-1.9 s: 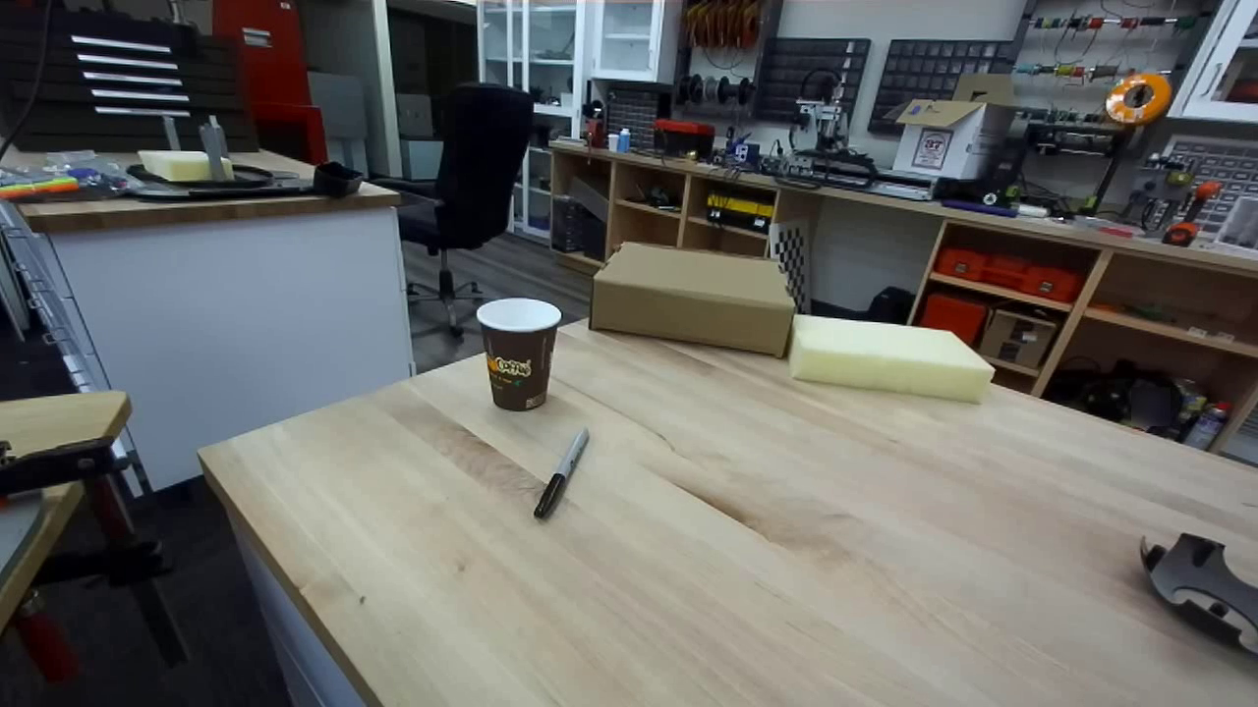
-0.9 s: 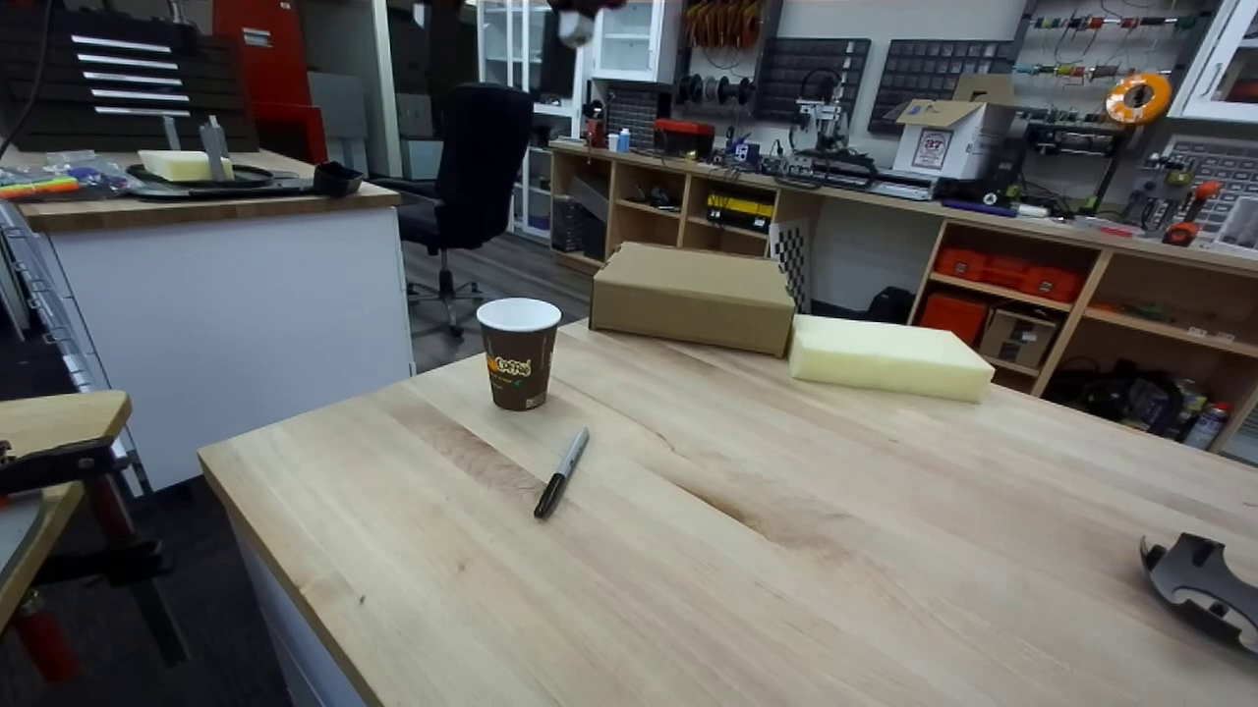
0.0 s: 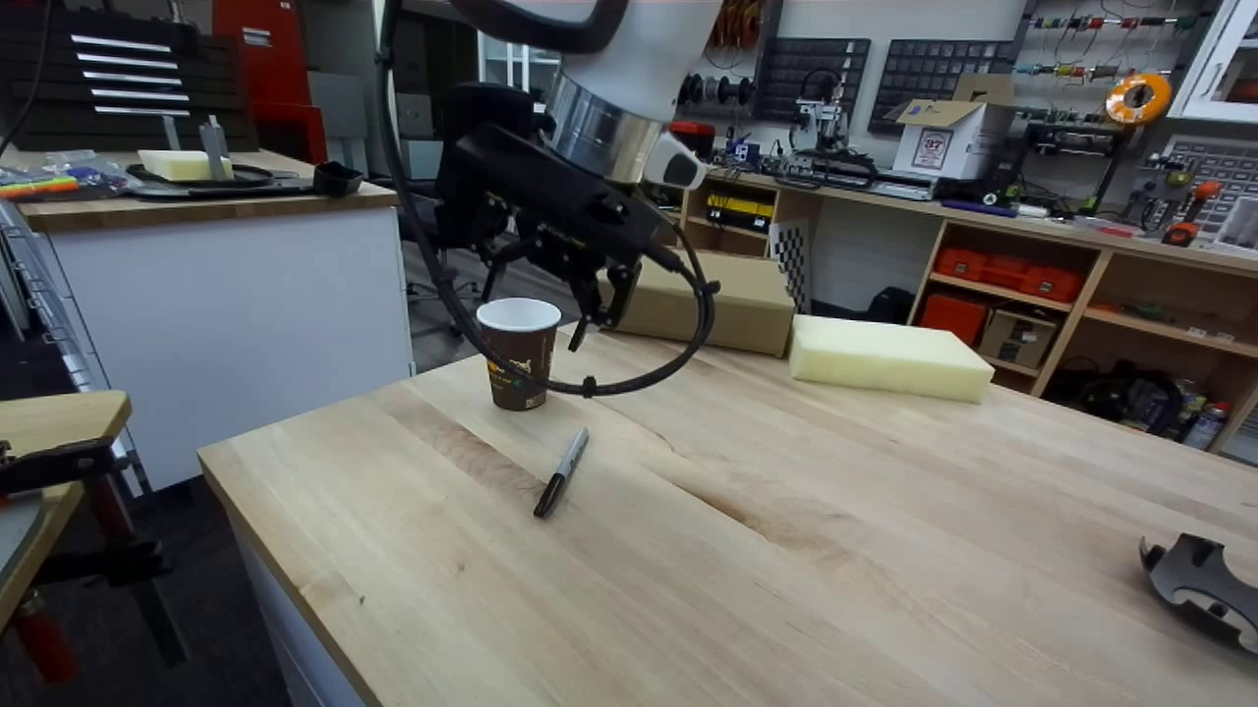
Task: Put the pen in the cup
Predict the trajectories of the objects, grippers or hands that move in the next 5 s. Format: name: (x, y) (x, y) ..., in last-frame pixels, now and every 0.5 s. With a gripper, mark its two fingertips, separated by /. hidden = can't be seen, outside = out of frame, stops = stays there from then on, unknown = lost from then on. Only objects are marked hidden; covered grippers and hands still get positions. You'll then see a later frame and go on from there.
gripper: (573, 343)/(494, 301) (568, 385)/(494, 339) (570, 409)/(495, 365) (569, 407)/(492, 365) (581, 427)/(503, 390) (590, 437)/(512, 404) (617, 441)/(531, 423) (643, 426)/(562, 418) (620, 442)/(548, 427) (605, 443)/(569, 436) (590, 442)/(581, 440)

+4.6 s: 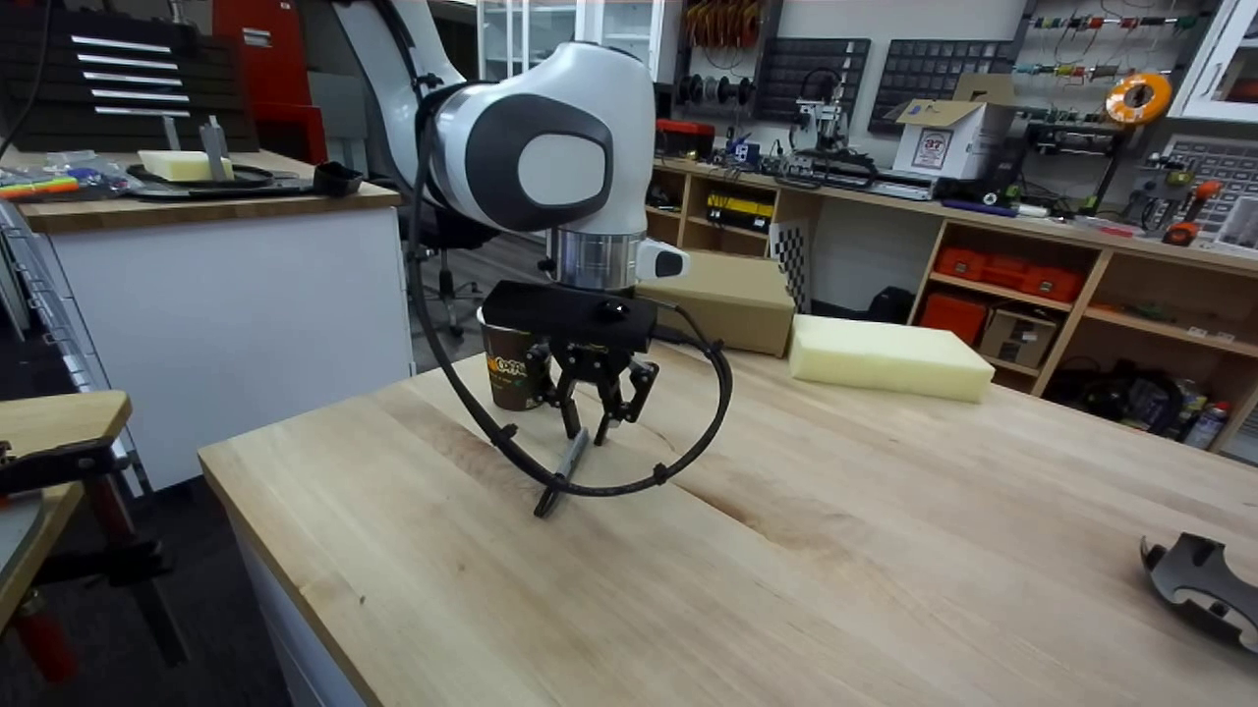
grey marker pen with black cap: (562, 473) (557, 470) (546, 473) (543, 465) (539, 456) (534, 469) (530, 529) stops
gripper: (602, 443)/(574, 437) (588, 442)/(580, 441) (574, 444)/(566, 442) (560, 437)/(552, 435) (557, 411)/(548, 409) (563, 398)/(553, 395) (582, 397)/(539, 386) (602, 398)/(518, 380) (603, 420)/(512, 407) (577, 440)/(487, 428) (567, 464)/(474, 453)

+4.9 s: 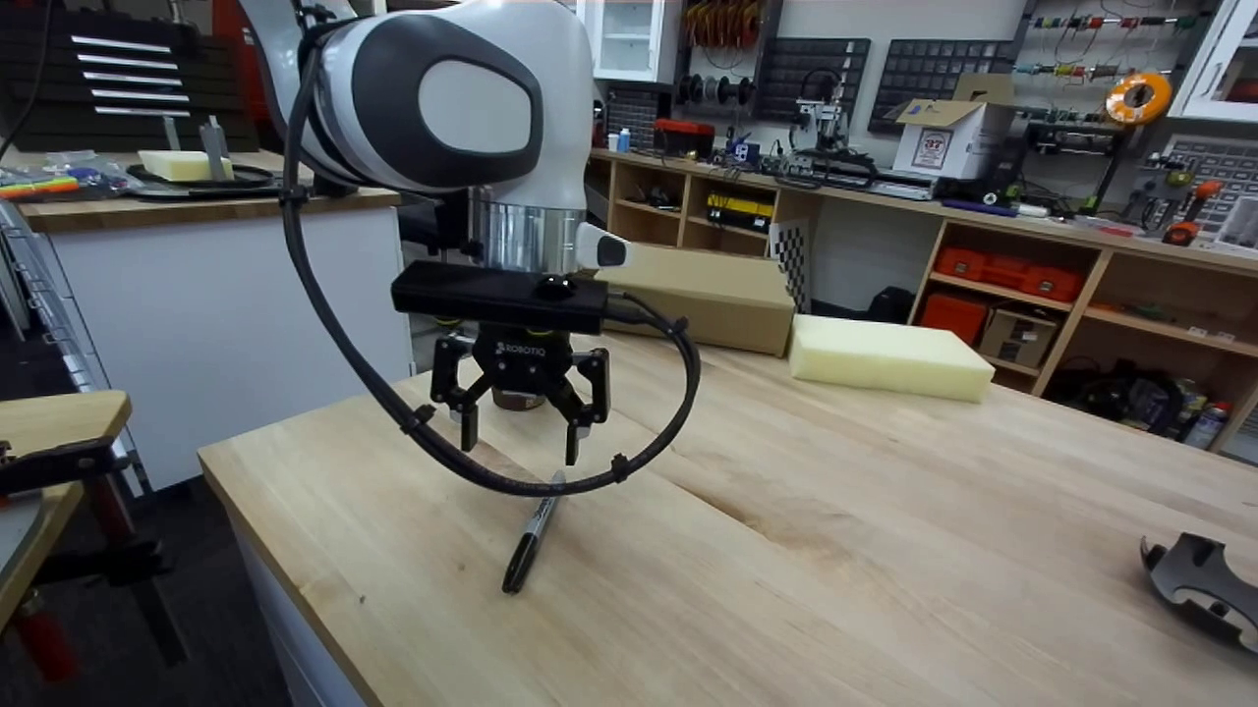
grey marker pen with black cap: (535, 532) (535, 532) (535, 532) (535, 532) (535, 532) (531, 527) (525, 518) (519, 510) (498, 483) (506, 438) (538, 385)
gripper: (568, 457)/(476, 446) (557, 481)/(492, 474) (584, 486)/(497, 482) (581, 487)/(540, 488) (582, 469)/(560, 470) (585, 476)/(541, 478) (568, 480)/(557, 480) (558, 466)/(547, 466) (519, 448)/(507, 447) (533, 407)/(520, 406) (563, 349)/(551, 350)

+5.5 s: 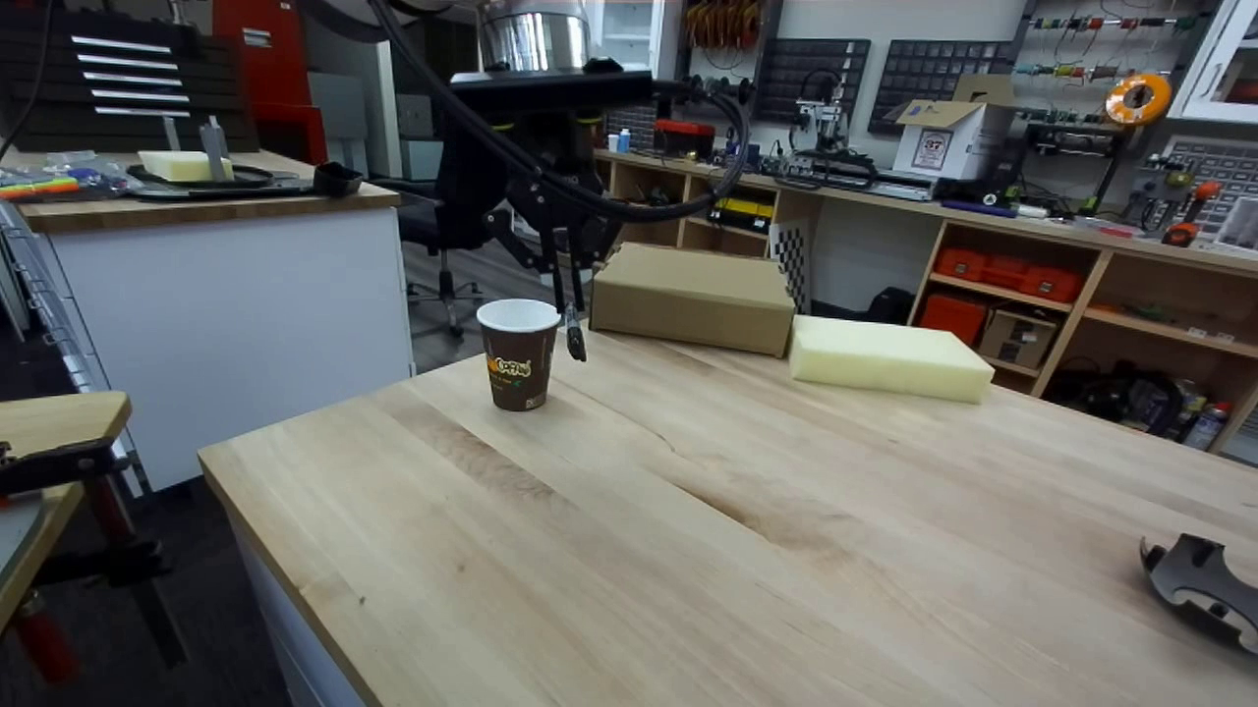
grey marker pen with black cap: (572, 328) (571, 328) (566, 329) (565, 325) (566, 315) (557, 299) (554, 281) (562, 262) (560, 253) (546, 246) (541, 248)
gripper: (579, 308)/(567, 309) (565, 302)/(555, 304) (558, 309)/(548, 310) (555, 302)/(546, 303) (557, 294)/(548, 295) (545, 282)/(536, 283) (532, 265)/(524, 266) (551, 241)/(542, 243) (556, 222)/(548, 225) (543, 201)/(534, 203) (542, 196)/(533, 198)

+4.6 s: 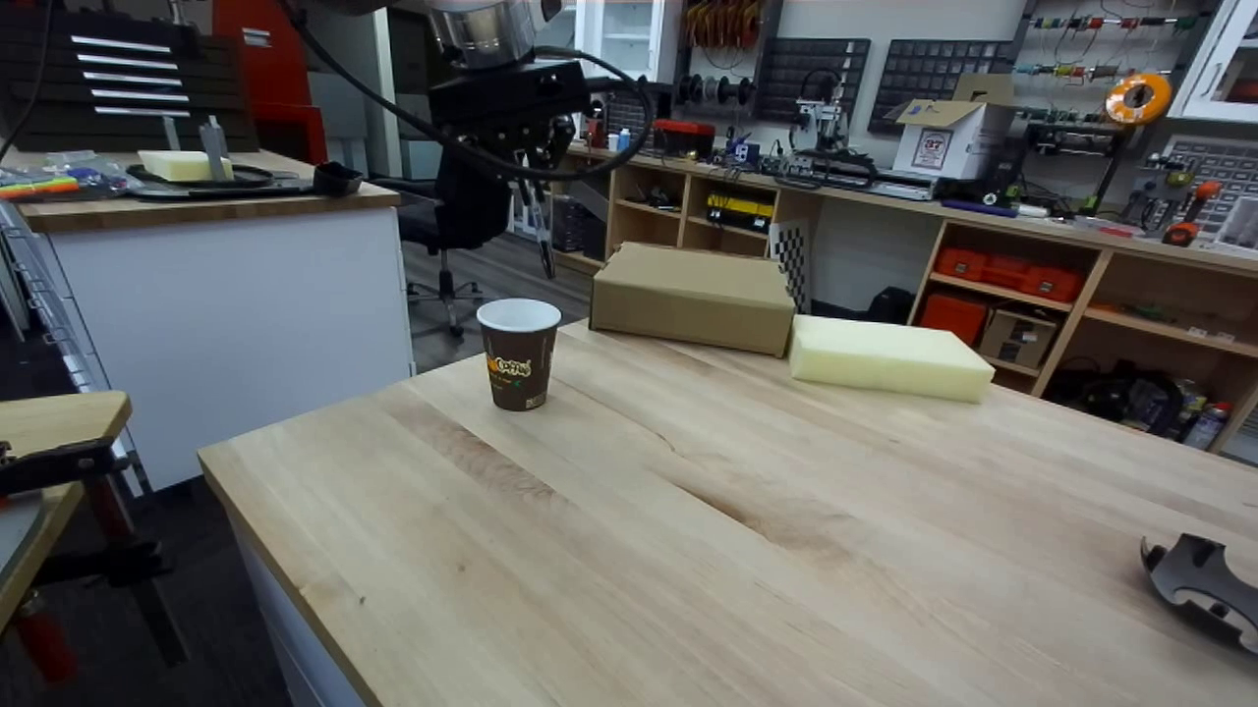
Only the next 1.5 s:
grey marker pen with black cap: (543, 243) (541, 249) (537, 251) (517, 330)

